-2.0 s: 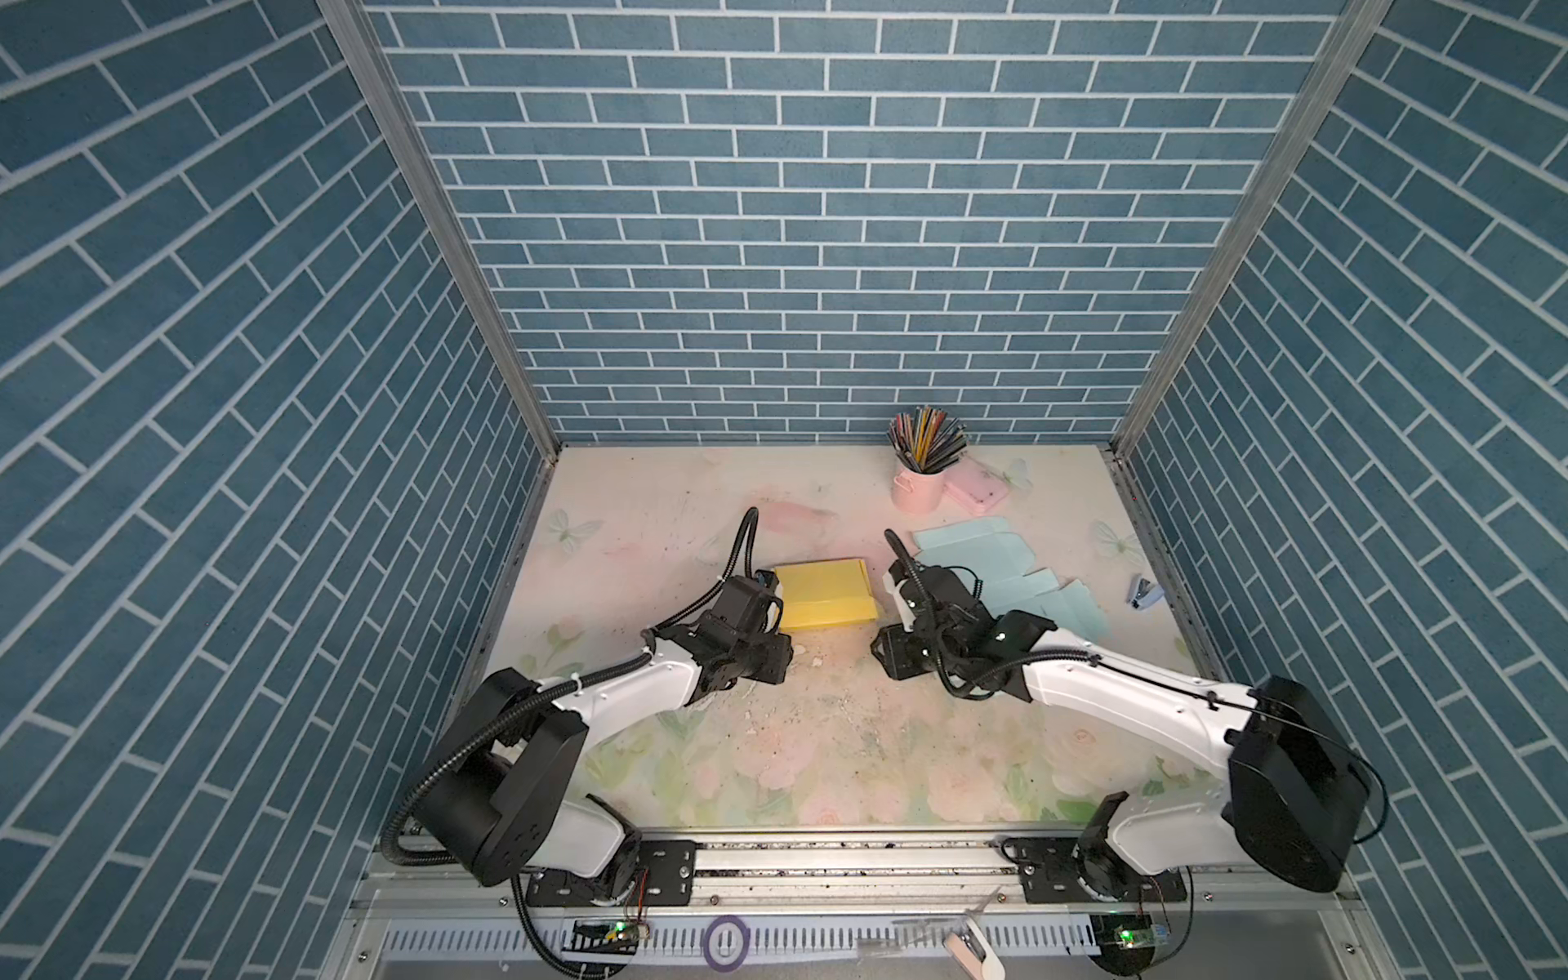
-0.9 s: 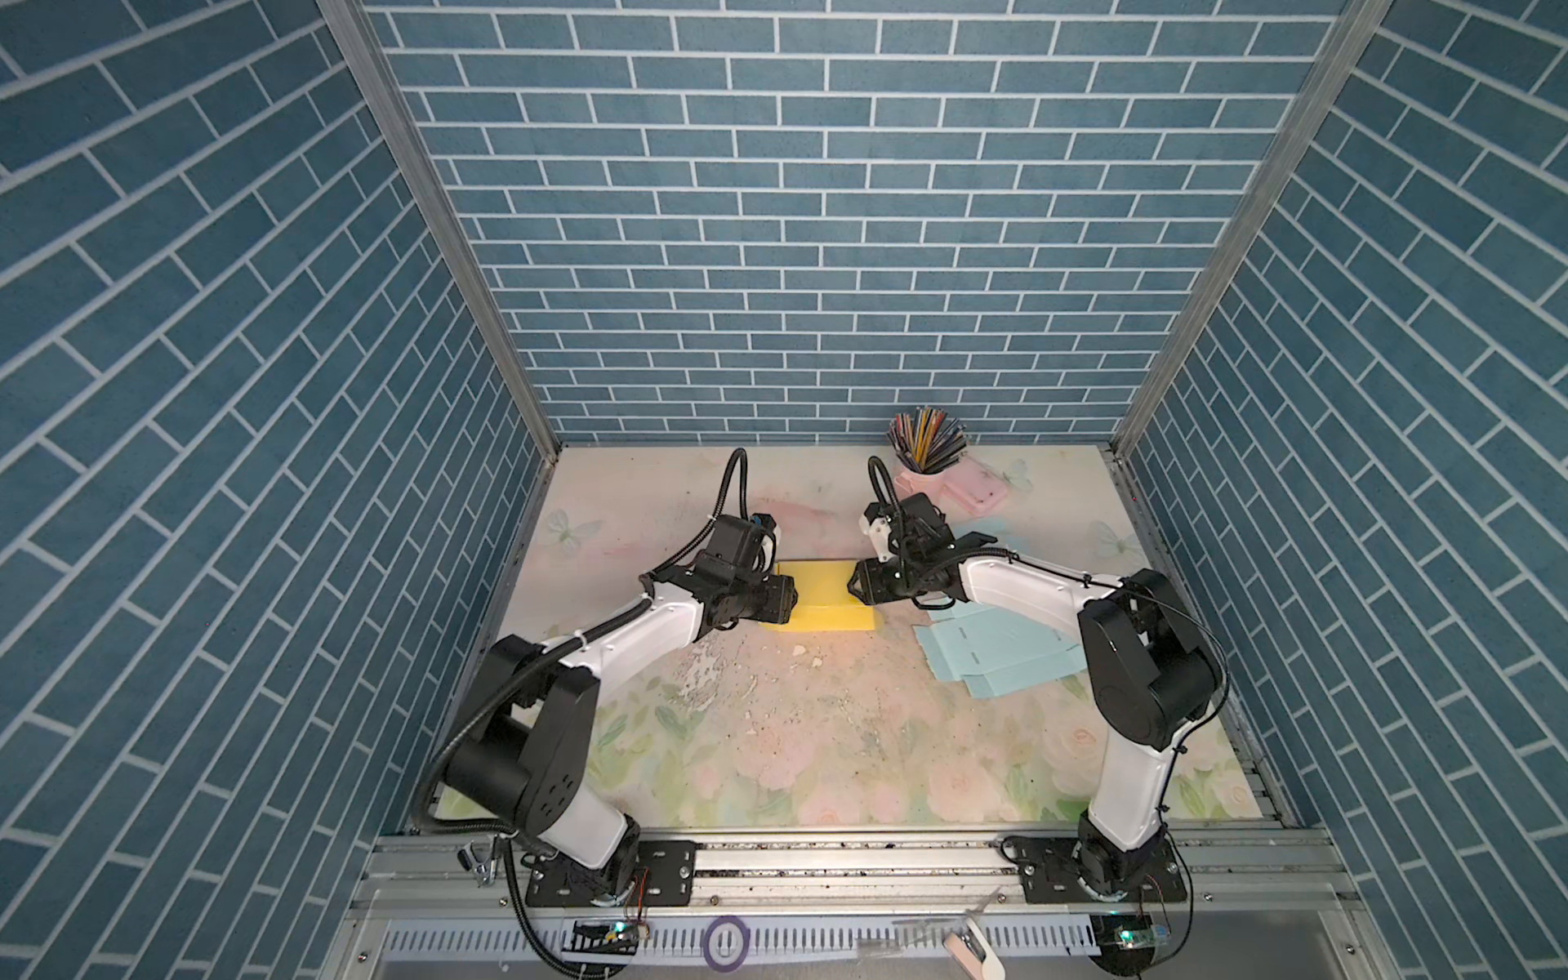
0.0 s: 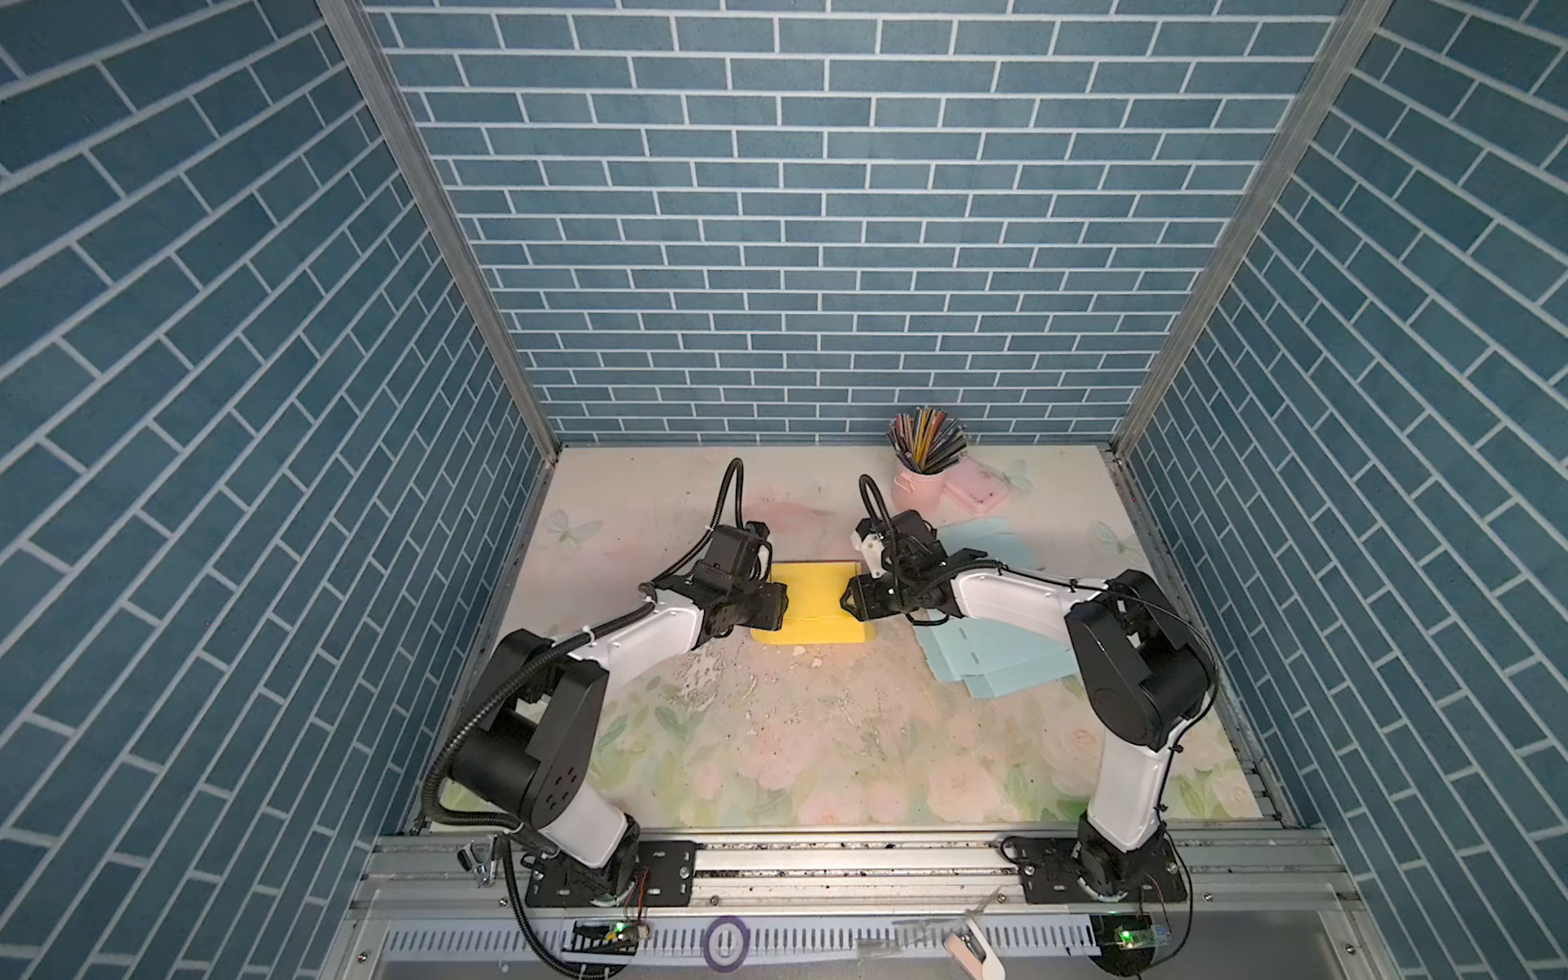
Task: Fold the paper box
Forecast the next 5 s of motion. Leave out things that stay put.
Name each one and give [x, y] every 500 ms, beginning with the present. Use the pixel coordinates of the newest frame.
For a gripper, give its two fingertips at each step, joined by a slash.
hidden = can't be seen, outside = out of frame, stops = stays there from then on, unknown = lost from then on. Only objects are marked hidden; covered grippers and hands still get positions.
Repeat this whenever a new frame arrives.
yellow paper box: [813, 603] [810, 605] [808, 607] [808, 609] [801, 619] [800, 624] [803, 627] [802, 631] [805, 643] stops
robot's left gripper: [753, 598]/[785, 603] [755, 601]/[781, 604] [759, 600]/[784, 604] [748, 599]/[775, 602] [744, 639]/[768, 642] [747, 661]/[773, 663] [756, 657]/[779, 658] [759, 664]/[781, 664] [754, 671]/[777, 670] [759, 663]/[781, 663] [765, 657]/[786, 658]
robot's right gripper: [842, 604]/[862, 599] [842, 618]/[863, 612] [821, 566]/[839, 560] [811, 590]/[828, 583] [802, 605]/[818, 595] [800, 607]/[817, 597] [800, 607]/[817, 596] [794, 611]/[811, 600] [794, 623]/[812, 612] [828, 645]/[851, 634] [872, 657]/[897, 652]

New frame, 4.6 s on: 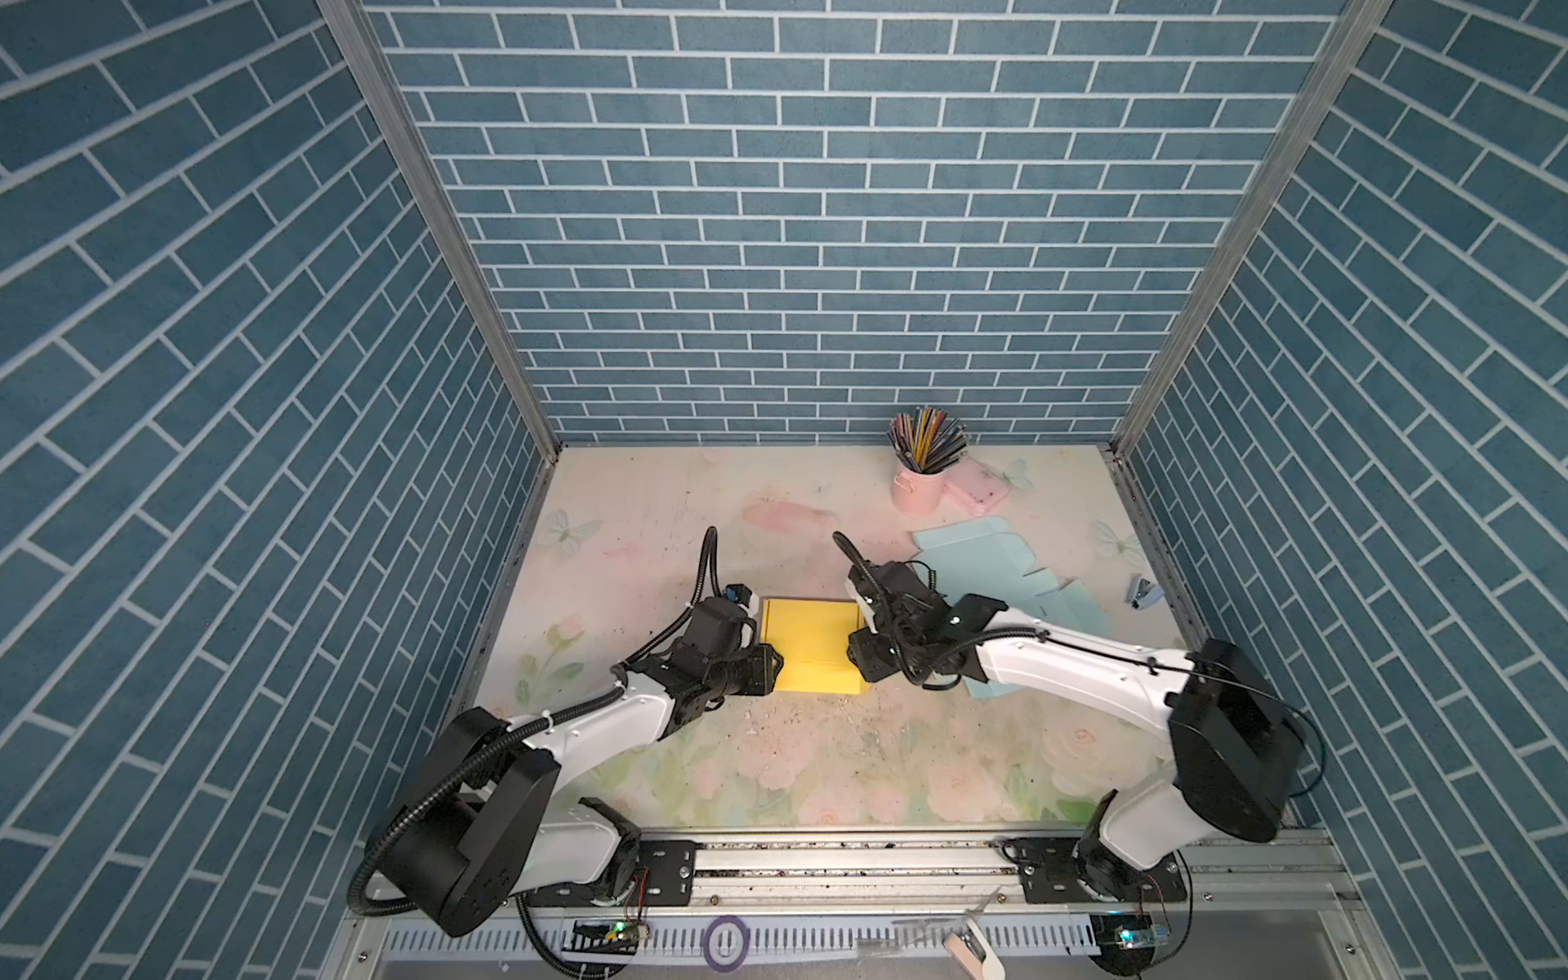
yellow paper box: [811, 644] [816, 638] [821, 632] [824, 626] [828, 619] stops
robot's left gripper: [759, 662]/[781, 662] [766, 657]/[788, 658] [769, 652]/[791, 653] [771, 650]/[793, 651] [772, 651]/[793, 652] [778, 644]/[799, 645] [783, 647]/[804, 647] [787, 648]/[806, 646] [786, 646]/[799, 646] [775, 645]/[802, 647] [769, 604]/[805, 607]
robot's right gripper: [847, 654]/[871, 643] [872, 641]/[896, 638] [844, 622]/[866, 618] [850, 623]/[872, 611] [825, 597]/[843, 588] [820, 609]/[836, 601] stops

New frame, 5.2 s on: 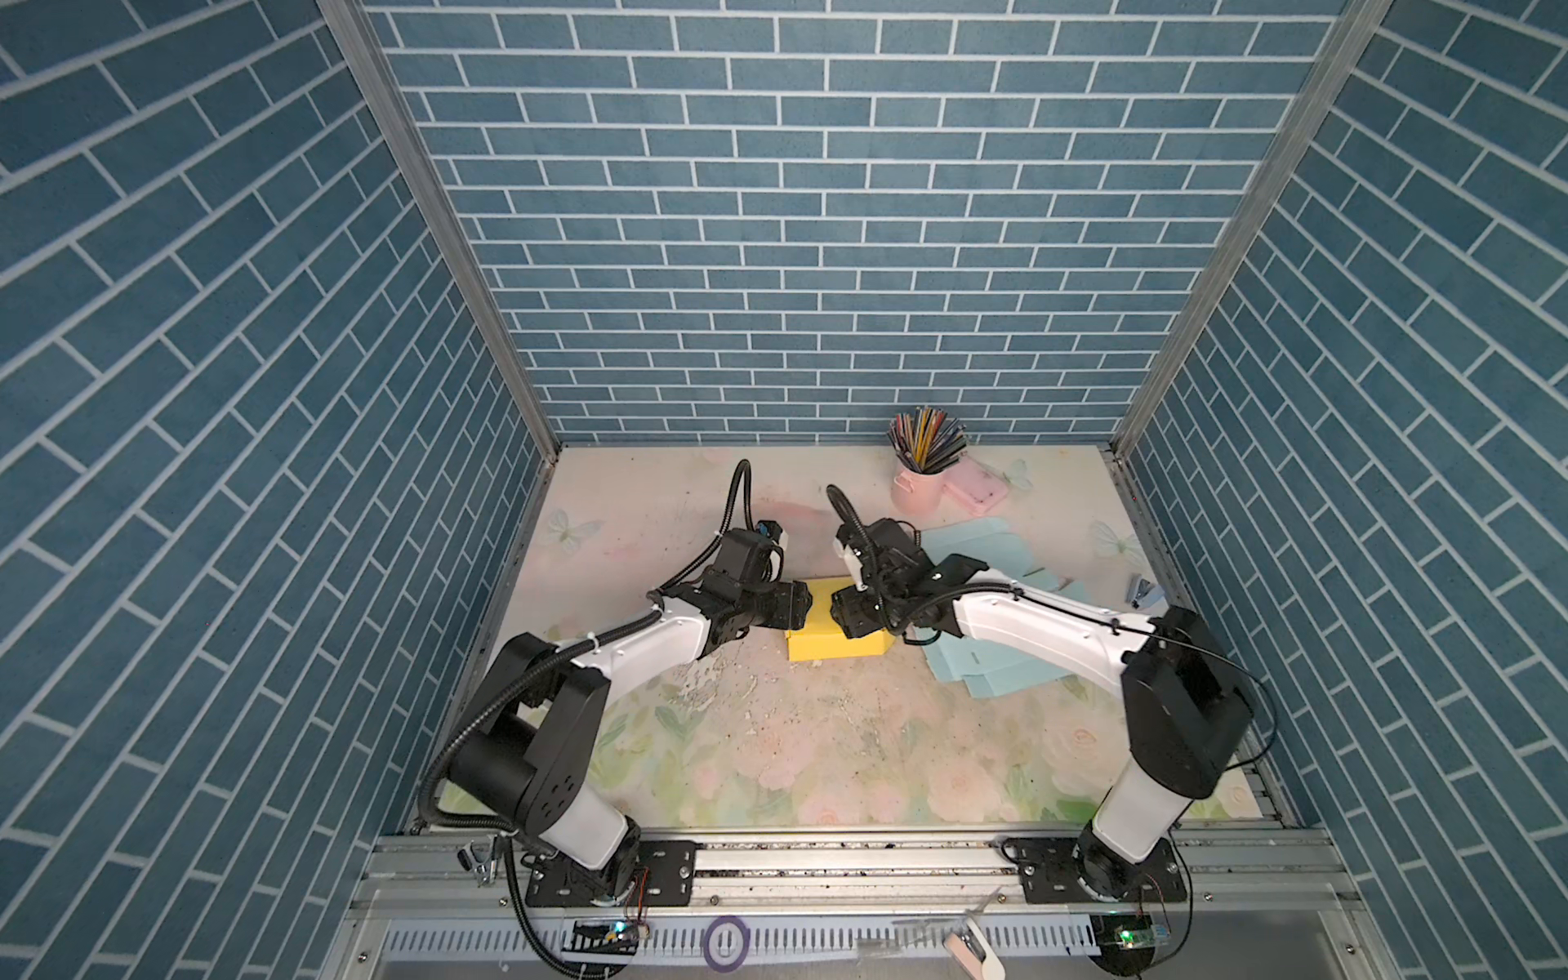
yellow paper box: [835, 617] [834, 617] [832, 612] [832, 604] [835, 602] [839, 601] [837, 609] [829, 625] [821, 640] stops
robot's left gripper: [773, 595]/[810, 600] [763, 602]/[815, 610] [777, 612]/[824, 616] [790, 615]/[833, 615] [787, 622]/[829, 622] [780, 613]/[827, 613] [784, 619]/[826, 618] [774, 639]/[813, 637] [763, 643]/[800, 639] [748, 652]/[786, 650] [761, 697]/[796, 694]
robot's right gripper: [832, 613]/[863, 600] [875, 651]/[913, 644] [854, 650]/[890, 644] [835, 648]/[866, 644] [863, 612]/[898, 606] [874, 628]/[914, 621] [852, 558]/[887, 549] [848, 582]/[879, 572] [836, 620]/[866, 609] [847, 578]/[878, 566] [829, 604]/[855, 591]

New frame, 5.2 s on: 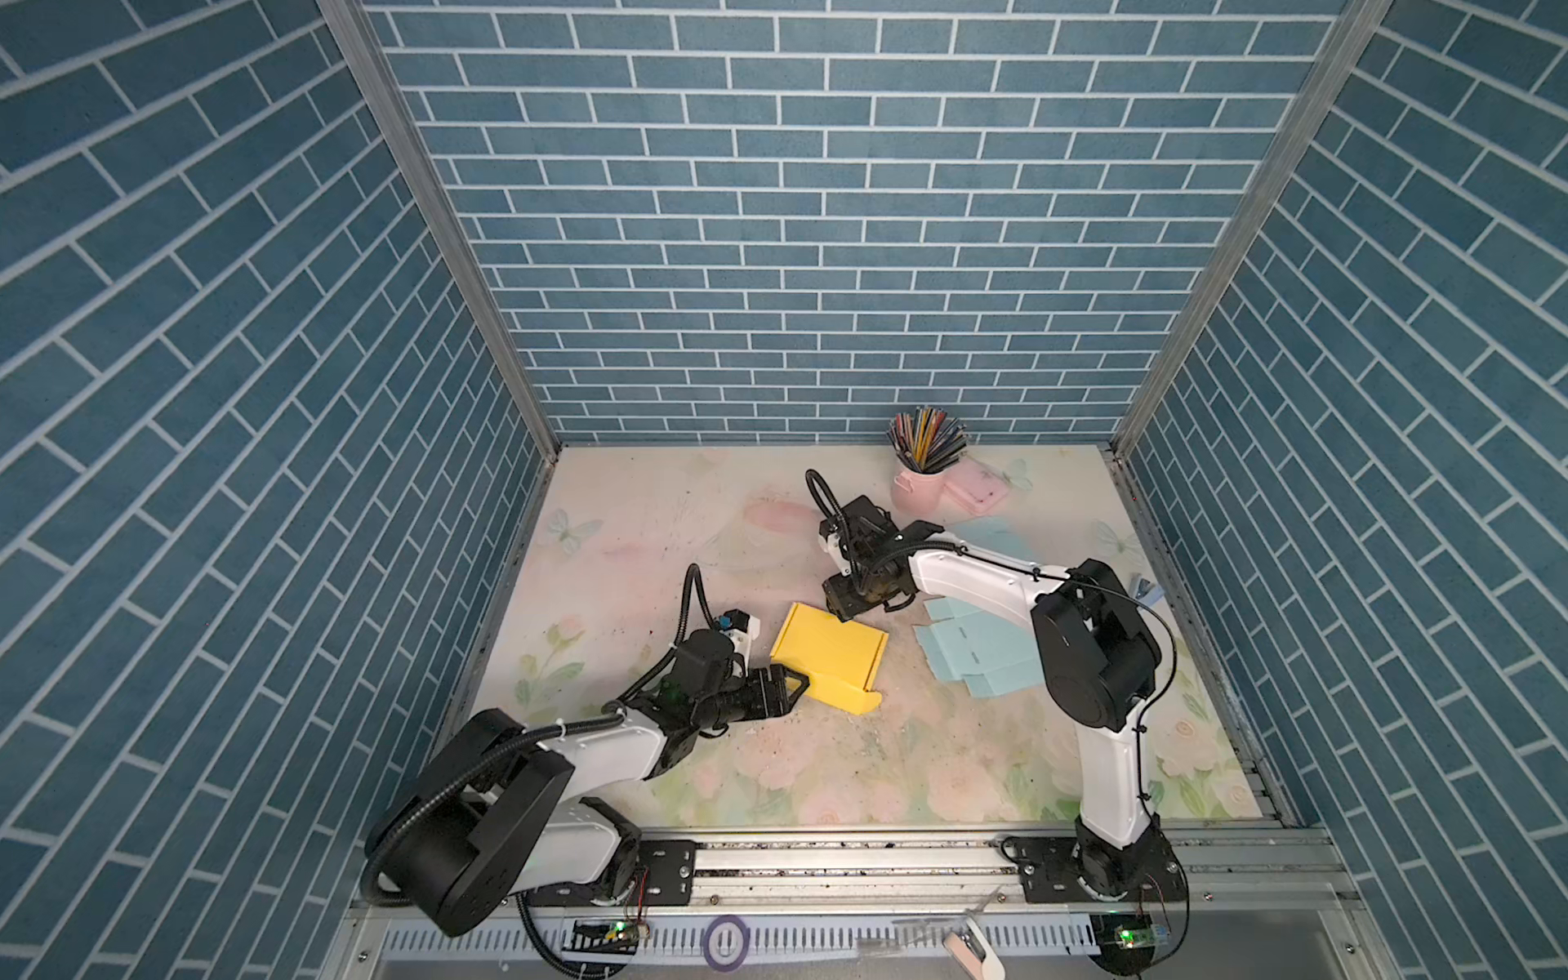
yellow paper box: [828, 657] [826, 677] [823, 698] [822, 700] [822, 702] [821, 703] [820, 699] [818, 696] [823, 688] stops
robot's left gripper: [774, 688]/[807, 683] [780, 677]/[811, 672] [771, 690]/[802, 685] [769, 693]/[798, 688] [768, 698]/[800, 693] [764, 695]/[803, 683] [778, 677]/[808, 660] [777, 672]/[805, 659] [738, 673]/[770, 663] [759, 610]/[802, 605] [757, 635]/[799, 633]
robot's right gripper: [828, 609]/[854, 595] [835, 635]/[859, 619] [845, 607]/[871, 592] [822, 658]/[846, 642] [815, 673]/[838, 657] [816, 672]/[838, 657] [818, 667]/[840, 654] [820, 663]/[842, 650] [827, 641]/[848, 625] [861, 738]/[880, 725] [870, 713]/[889, 707]

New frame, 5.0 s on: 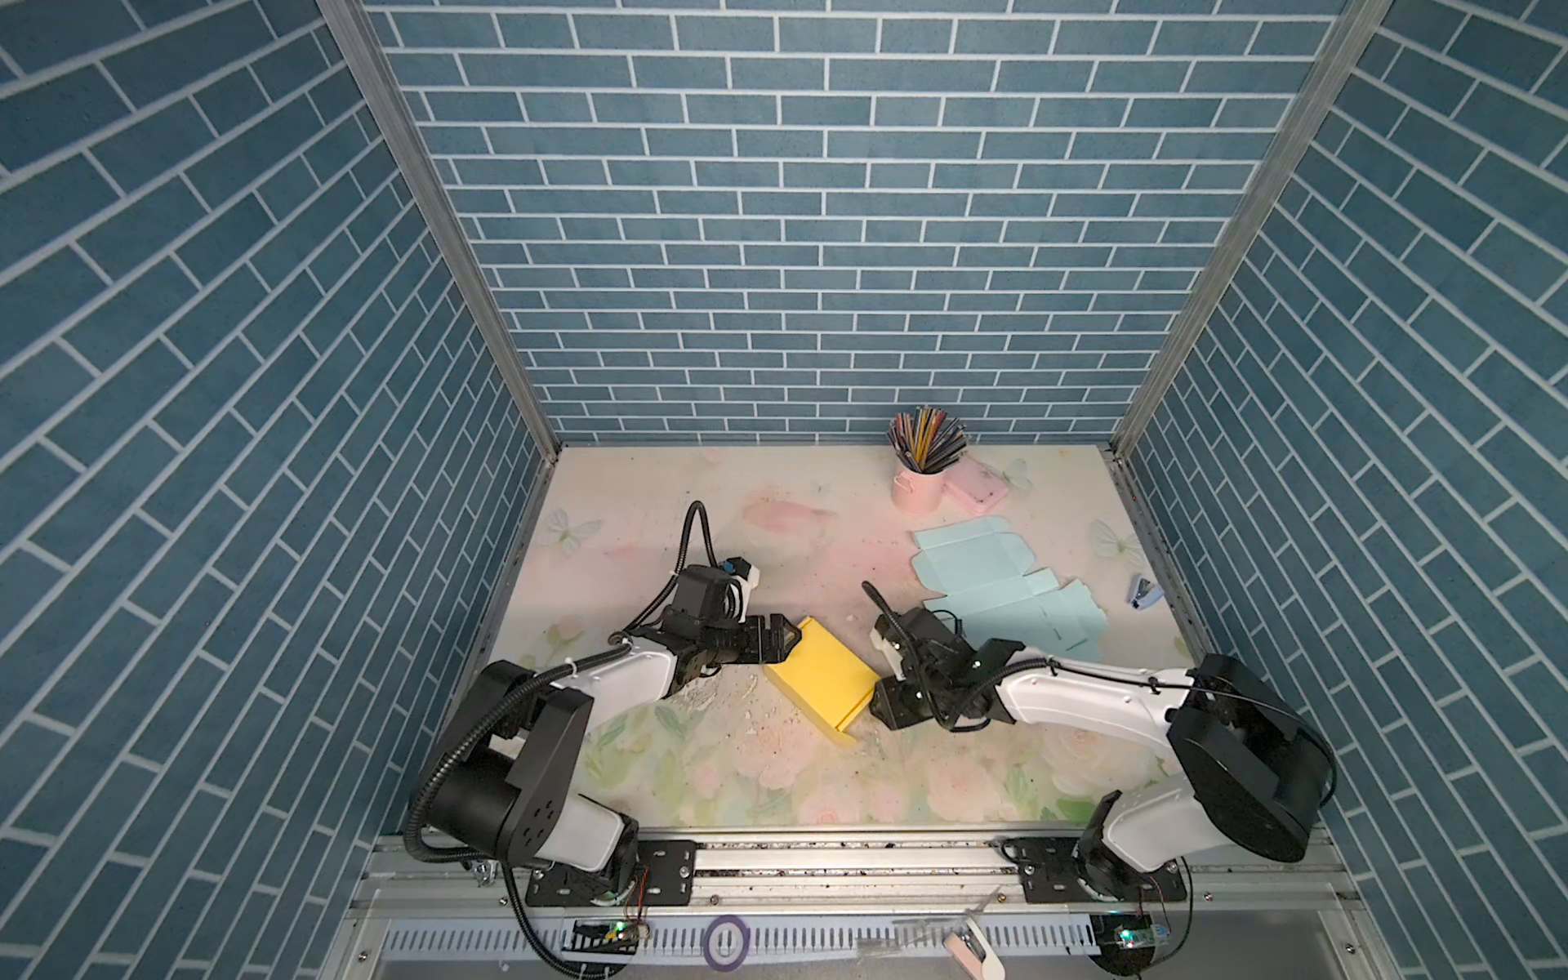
yellow paper box: [823, 676] [808, 662] stops
robot's left gripper: [757, 635]/[799, 633] [747, 673]/[788, 673] [742, 673]/[785, 672] [738, 660]/[787, 660] [743, 662]/[791, 661] [751, 653]/[796, 650] [751, 651]/[795, 648] [753, 651]/[796, 648] [752, 651]/[795, 647] [749, 649]/[793, 644] [746, 661]/[793, 657]
robot's right gripper: [870, 713]/[889, 707] [849, 650]/[866, 646] [871, 650]/[893, 642] [839, 642]/[868, 630] [838, 681]/[863, 670] [840, 702]/[848, 699] [821, 675]/[826, 675] [844, 696]/[864, 691] [823, 713]/[833, 707] [817, 712]/[819, 712] [831, 691]/[842, 691]

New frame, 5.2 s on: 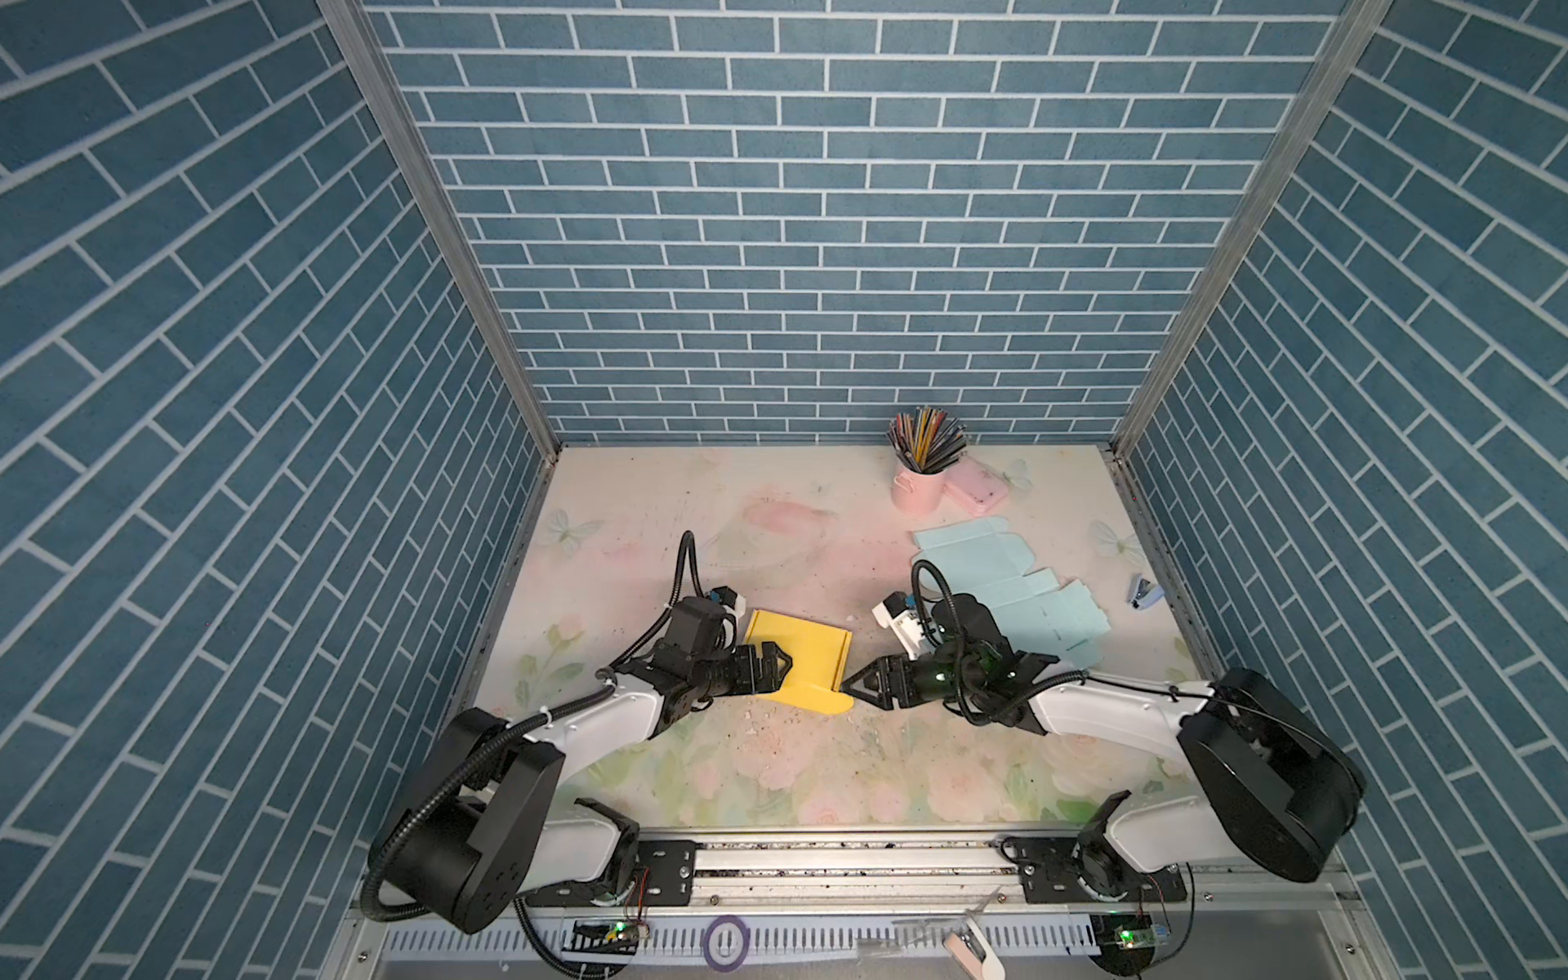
robot's left gripper: [743, 667]/[790, 662] [741, 684]/[790, 683] [750, 692]/[799, 692] [756, 687]/[803, 687] [746, 703]/[793, 700] [753, 716]/[797, 710] [770, 713]/[810, 703] [764, 711]/[804, 700] [748, 715]/[792, 711] [736, 662]/[784, 665] [746, 687]/[783, 691]
robot's right gripper: [843, 687]/[863, 683] [845, 719]/[875, 708] [828, 703]/[859, 691] [829, 710]/[860, 697] [844, 692]/[883, 674] [820, 646]/[854, 626] [822, 657]/[853, 637] [817, 654]/[848, 634] [829, 649]/[862, 628] [862, 668]/[900, 656] [837, 702]/[874, 695]

